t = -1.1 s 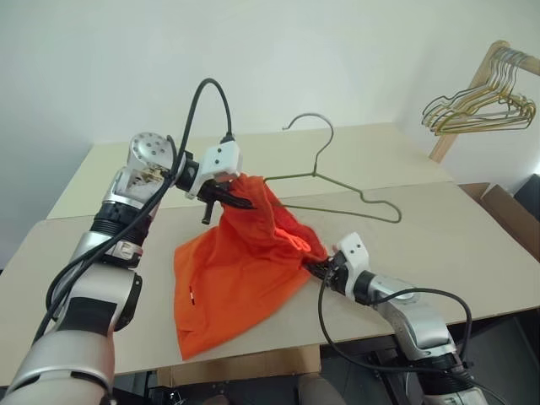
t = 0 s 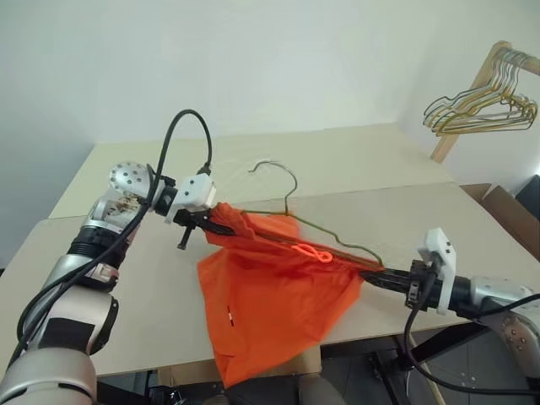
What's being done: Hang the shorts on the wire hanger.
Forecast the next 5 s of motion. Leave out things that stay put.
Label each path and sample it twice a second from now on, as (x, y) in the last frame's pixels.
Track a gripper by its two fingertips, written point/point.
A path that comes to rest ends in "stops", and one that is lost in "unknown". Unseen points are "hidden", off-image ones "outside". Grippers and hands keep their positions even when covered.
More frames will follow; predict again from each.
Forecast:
orange shorts: (273, 289) (275, 291) (275, 292) (274, 291) (276, 291) (283, 289) (292, 284) (303, 284) (312, 284) (322, 286) (332, 289)
olive wire hanger: (294, 224) (284, 229) (275, 238) (272, 243) (273, 243) (282, 240) (290, 229) (300, 229) (316, 229) (353, 225) (389, 221)
left gripper: (235, 230)/(236, 235) (235, 232)/(236, 235) (229, 239)/(230, 242) (225, 241)/(225, 245) (226, 245)/(226, 248) (235, 243)/(236, 246) (243, 232)/(244, 235) (252, 231)/(253, 234) (259, 221)/(261, 228) (264, 181)/(270, 199) (268, 141)/(280, 170)
right gripper: (359, 271)/(358, 274) (361, 270)/(360, 274) (361, 273)/(360, 278) (365, 269)/(364, 273) (361, 256)/(359, 260) (360, 251)/(355, 259) (375, 244)/(363, 265) (374, 219)/(358, 248) (351, 252)/(345, 264) (371, 263)/(365, 272) (390, 275)/(386, 280)

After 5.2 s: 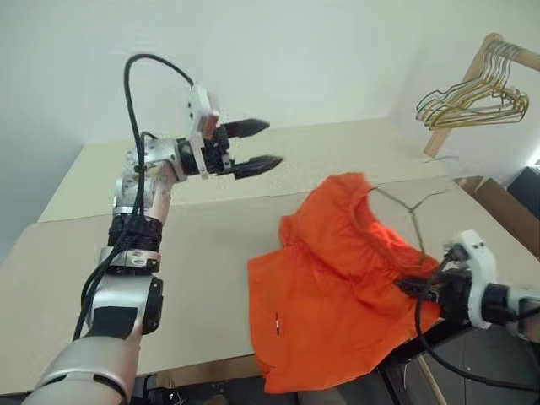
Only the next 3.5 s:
orange shorts: (336, 289) (438, 251) (489, 241) (491, 245) (494, 247) (496, 253) (499, 257) (499, 258)
left gripper: (270, 125)/(283, 159) (318, 126)/(333, 164) (320, 125)/(334, 164) (316, 124)/(331, 164) (316, 123)/(331, 164) (312, 127)/(327, 170) (307, 128)/(321, 170) (304, 133)/(317, 174)

